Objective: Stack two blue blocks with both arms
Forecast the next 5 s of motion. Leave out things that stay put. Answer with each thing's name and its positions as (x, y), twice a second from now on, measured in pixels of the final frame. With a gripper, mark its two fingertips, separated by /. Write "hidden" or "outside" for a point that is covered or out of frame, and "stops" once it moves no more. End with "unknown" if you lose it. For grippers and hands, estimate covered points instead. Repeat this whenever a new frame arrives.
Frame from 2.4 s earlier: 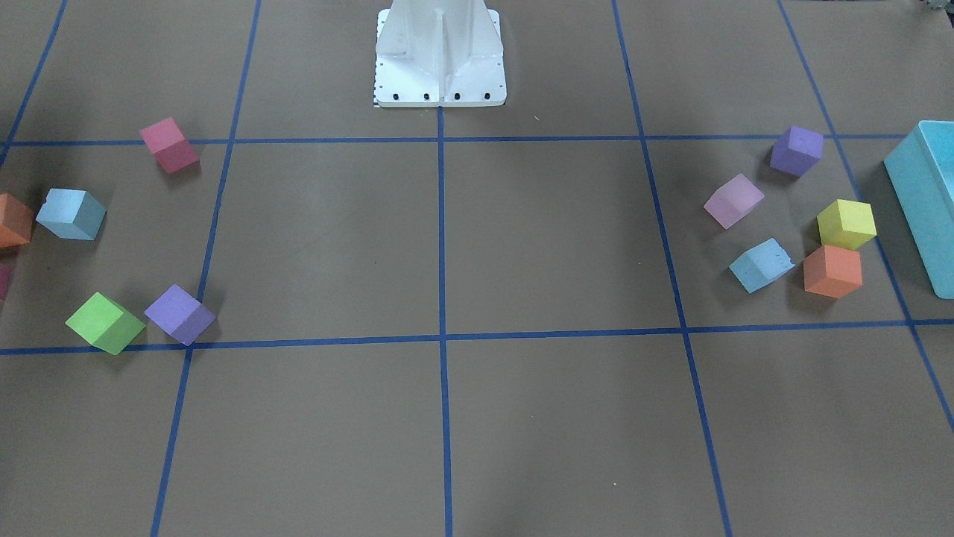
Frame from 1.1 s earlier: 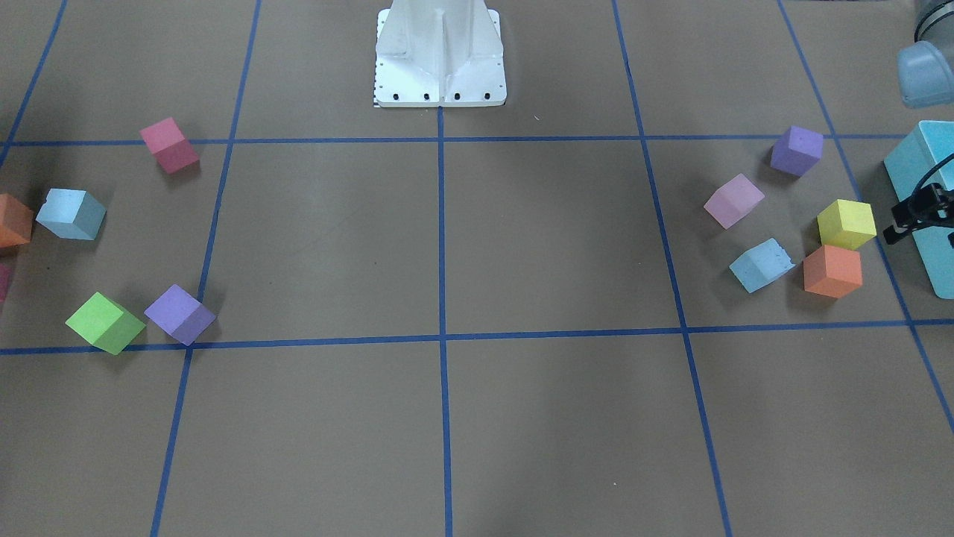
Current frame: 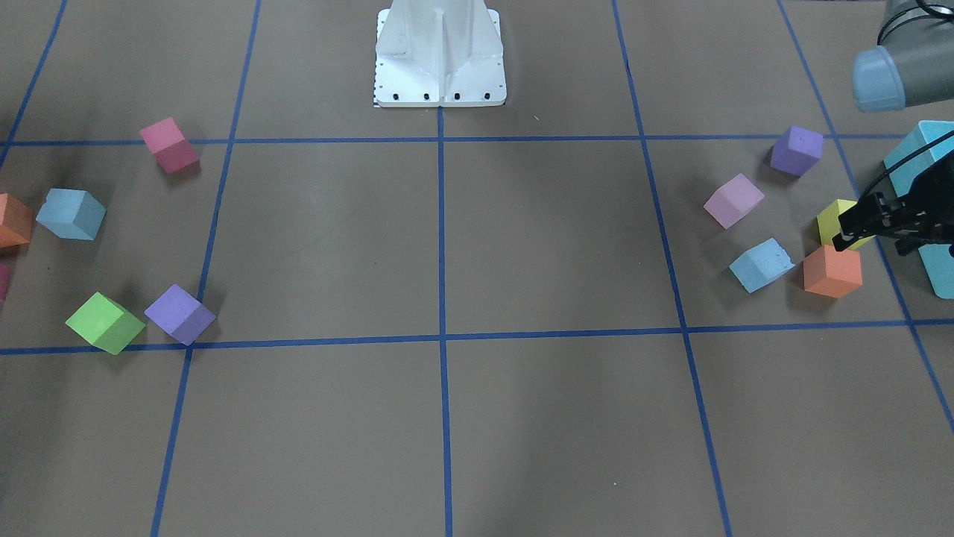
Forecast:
robot's left gripper: (897, 251)/(838, 246) (898, 247)/(840, 242) (899, 246)/(840, 241) (899, 244)/(840, 239) (900, 239)/(842, 234) (901, 231)/(842, 226) stops
robot's right gripper: outside (29, 214)/outside (34, 213)/outside (78, 223)/(23, 222) (63, 211)/(9, 207) (86, 215)/(33, 211) (102, 215)/(49, 212) (97, 209)/(44, 208) (91, 208)/(37, 207) (89, 214)/(34, 212) (89, 220)/(35, 218)

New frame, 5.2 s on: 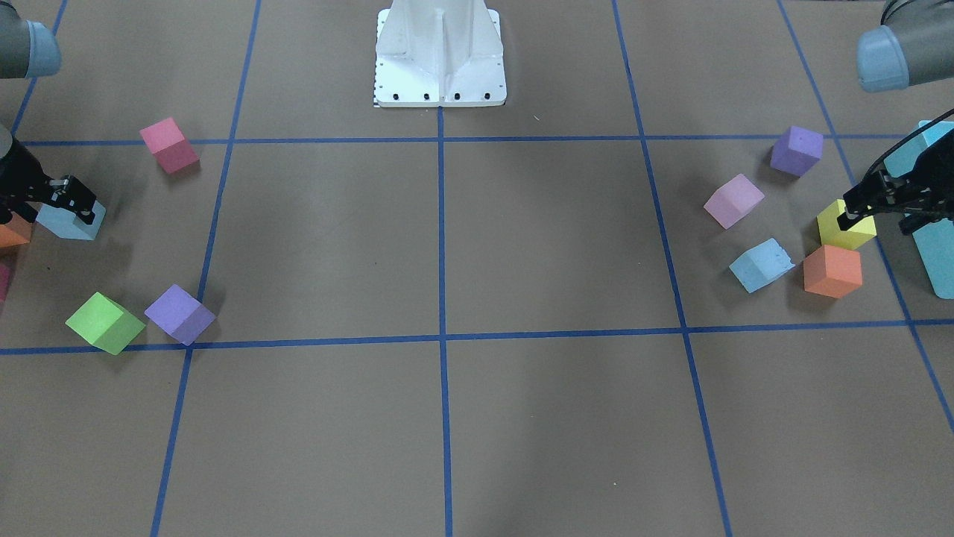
light blue block: (70, 213) (73, 215) (76, 217) (93, 217) (125, 216) (196, 209) (275, 209) (337, 217) (393, 223) (406, 216) (418, 209)
robot's right gripper: (90, 221)/(37, 219) (91, 222)/(43, 220) (94, 222)/(54, 221) (101, 222)/(68, 223) (127, 218)/(94, 219) (213, 216)/(176, 216) (311, 204)/(275, 205) (369, 214)/(334, 216) (409, 229)/(376, 232) (423, 223)/(391, 226) (430, 216)/(400, 217)

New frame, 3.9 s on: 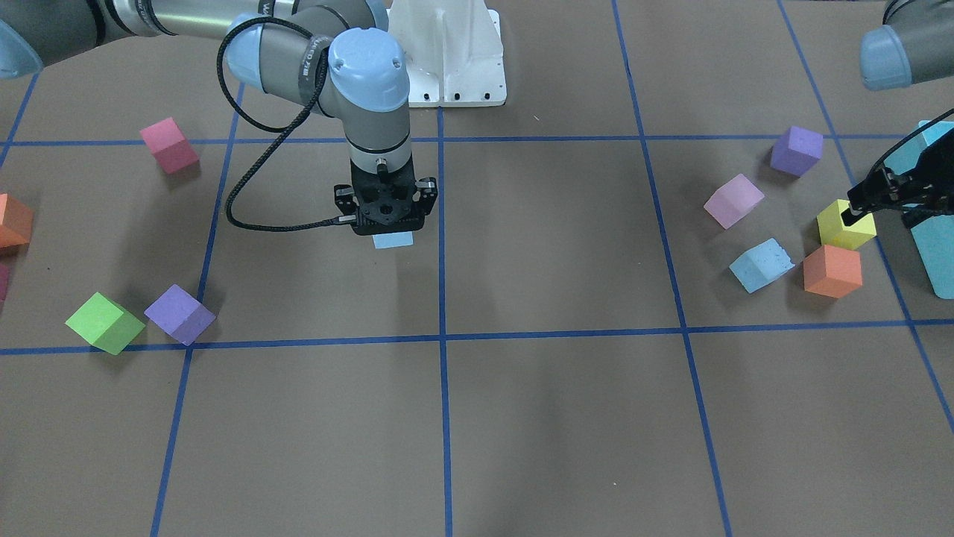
light blue block: (392, 224) (404, 217) (417, 210) (426, 208) (433, 213) (439, 217) stops
robot's right gripper: (407, 228)/(374, 231) (422, 224)/(390, 227) (429, 217)/(398, 218) (445, 216)/(415, 216) (458, 224)/(427, 223) (454, 227)/(424, 226) (453, 229)/(423, 228) (455, 228)/(424, 227) (462, 226)/(418, 225) (469, 219)/(420, 219) (405, 222)/(348, 222)

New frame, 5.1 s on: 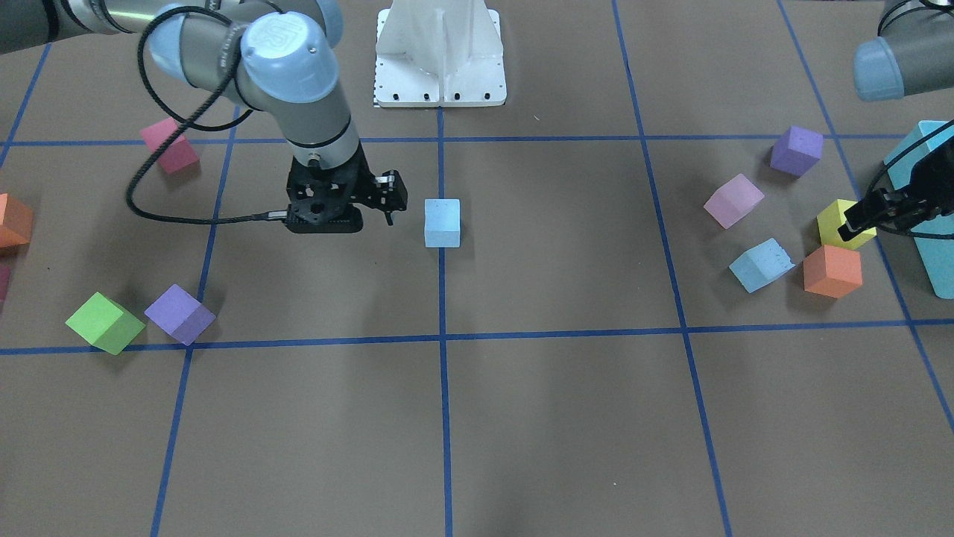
robot's left gripper: (897, 228)/(844, 235) (858, 257)/(812, 271) (826, 270)/(781, 286) (810, 267)/(766, 281) (800, 255)/(757, 269) (785, 251)/(743, 265) (786, 252)/(743, 266) (787, 253)/(745, 267) (781, 260)/(747, 271) (774, 263)/(744, 273) (765, 262)/(738, 269)
robot's right gripper: (390, 222)/(332, 223) (295, 228)/(229, 230) (235, 231)/(165, 234) (226, 231)/(155, 234) stops

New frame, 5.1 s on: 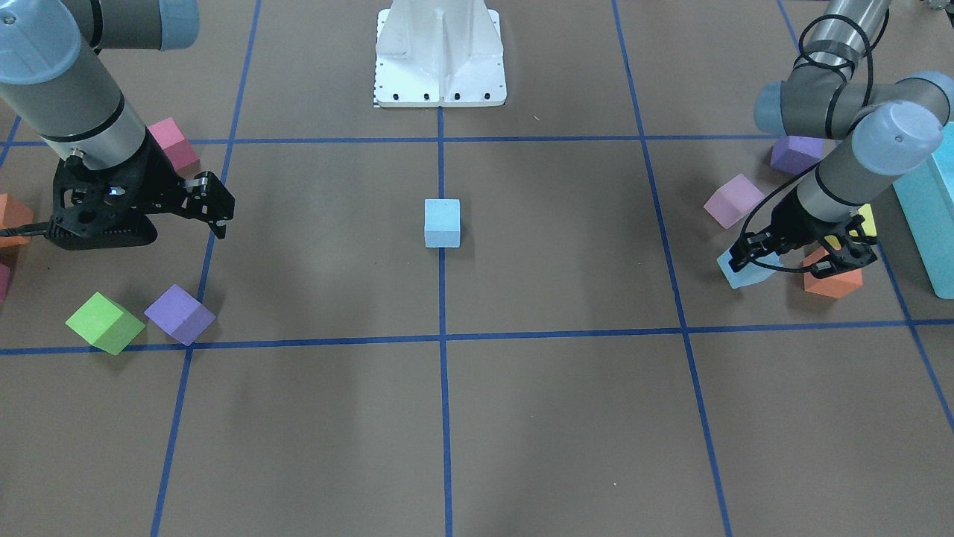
light blue block: (748, 261) (651, 232) (569, 216) (498, 207) (467, 212) (456, 213) (450, 213) stops
robot's left gripper: (762, 260)/(734, 267) (676, 234)/(644, 238) (575, 202)/(541, 205) (512, 204)/(478, 206) (482, 213)/(448, 214) (474, 218)/(440, 218) (468, 215)/(434, 214) (466, 212)/(432, 211) (464, 210)/(430, 208) (463, 209)/(430, 208) (466, 210)/(421, 208)
robot's right gripper: (221, 234)/(149, 238) (203, 237)/(130, 241) stops

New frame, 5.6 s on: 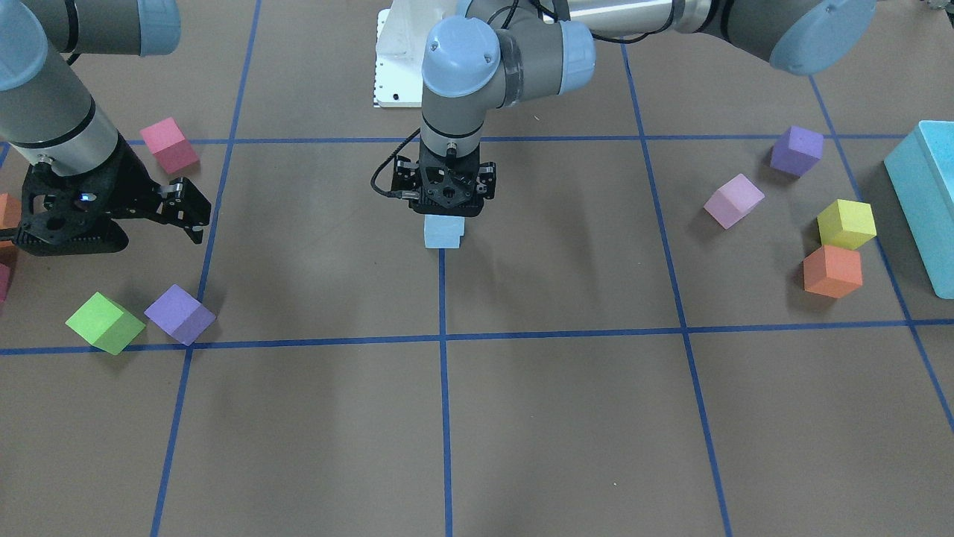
robot's left gripper: (468, 208)/(415, 204) (486, 202)/(430, 197) (576, 220)/(518, 212) (733, 241)/(668, 227) (892, 247)/(821, 230) outside/(921, 232) outside outside outside outside outside
robot's right gripper: (198, 238)/(125, 242) (178, 239)/(104, 243) (54, 254)/outside outside outside outside outside outside outside stops

